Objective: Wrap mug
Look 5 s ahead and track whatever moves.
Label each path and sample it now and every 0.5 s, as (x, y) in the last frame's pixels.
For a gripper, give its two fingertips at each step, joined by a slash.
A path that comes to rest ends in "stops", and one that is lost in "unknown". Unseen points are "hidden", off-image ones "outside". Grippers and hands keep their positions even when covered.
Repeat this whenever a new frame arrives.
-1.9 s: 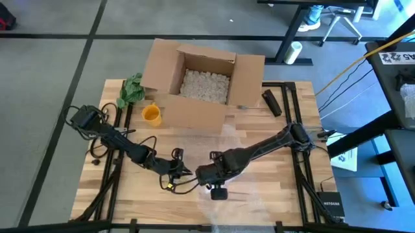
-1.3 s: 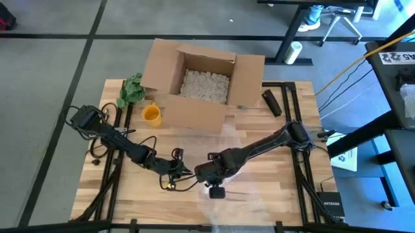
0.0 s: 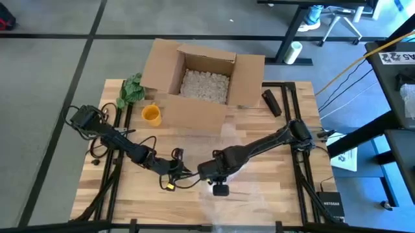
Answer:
left gripper: (193, 174)/(193, 173) (193, 174)/(193, 173) (192, 175)/(192, 173) (193, 174)/(193, 173) (193, 174)/(193, 173) (193, 175)/(193, 173) (197, 177)/(196, 174) (203, 183)/(204, 179) (208, 178)/(209, 174) (211, 174)/(212, 170) (210, 174)/(212, 169)
right gripper: (213, 181)/(213, 174) (218, 179)/(219, 166) (226, 181)/(228, 164) (229, 178)/(233, 162) (228, 179)/(232, 163) (228, 181)/(231, 164) (224, 183)/(229, 167) (222, 181)/(226, 169) (220, 180)/(224, 168) (218, 178)/(222, 167) (217, 177)/(220, 167)

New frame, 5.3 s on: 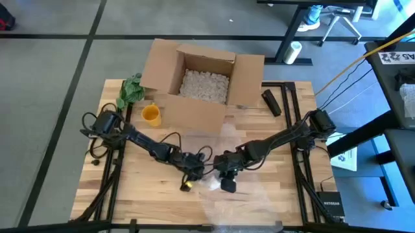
pink mug: (218, 174) (219, 175) (226, 174) (226, 174) (225, 174) (225, 175) (225, 174) (225, 174) stops
small bubble wrap sheet: (217, 174) (219, 175) (226, 172) (226, 172) (225, 172) (225, 173) (224, 172) (224, 172) (225, 170) stops
left gripper: (207, 177)/(210, 172) (215, 174)/(217, 169) (226, 168)/(227, 165) (225, 168)/(226, 165) (224, 168)/(226, 165) (224, 168)/(225, 165) (224, 167)/(225, 164) (224, 167)/(226, 164) (225, 164)/(226, 161) stops

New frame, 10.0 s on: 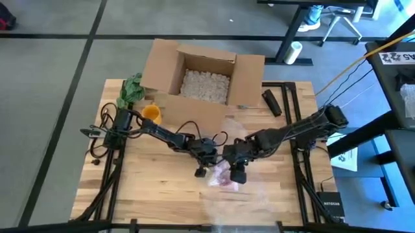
pink mug: (223, 175) (223, 175) (224, 175) (226, 175) (227, 178) (227, 181) (227, 181) (225, 182) stops
small bubble wrap sheet: (222, 172) (222, 172) (223, 172) (224, 173) (223, 174) (223, 177) (221, 176) (219, 176) (216, 172) (215, 170) (213, 170)
left gripper: (222, 162)/(223, 159) (222, 162)/(223, 159) (222, 162)/(223, 159) (222, 162)/(223, 159) (220, 164)/(221, 162) (217, 169)/(217, 167) (211, 171)/(211, 169) (203, 171)/(204, 169) (197, 169)/(198, 167) (193, 173)/(193, 172) (187, 172)/(190, 164)
right gripper: (224, 171)/(227, 161) (222, 173)/(225, 162) (221, 172)/(223, 163) (220, 170)/(222, 164) (222, 170)/(223, 166) stops

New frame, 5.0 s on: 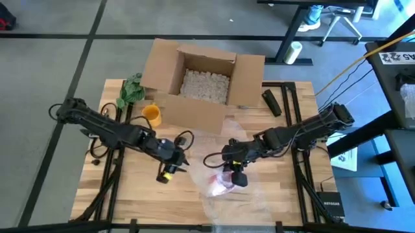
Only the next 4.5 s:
pink mug: (222, 181) (220, 179) (213, 153) (207, 123) (207, 93) (203, 90) (200, 94) stops
small bubble wrap sheet: (213, 170) (210, 173) (206, 149) (200, 120) (202, 87) (198, 87) (197, 91) stops
left gripper: (187, 172)/(190, 164) (177, 151)/(181, 140) (178, 164)/(180, 153) (178, 176)/(180, 166) (180, 177)/(183, 167) (182, 173)/(184, 163) stops
right gripper: (222, 172)/(224, 168) (220, 168)/(221, 165) (214, 142)/(215, 139) (211, 114)/(213, 111) (212, 85)/(213, 82) (207, 85)/(208, 82) (205, 90)/(207, 84) (204, 87)/(206, 78) (205, 96)/(207, 84) (208, 111)/(209, 97)

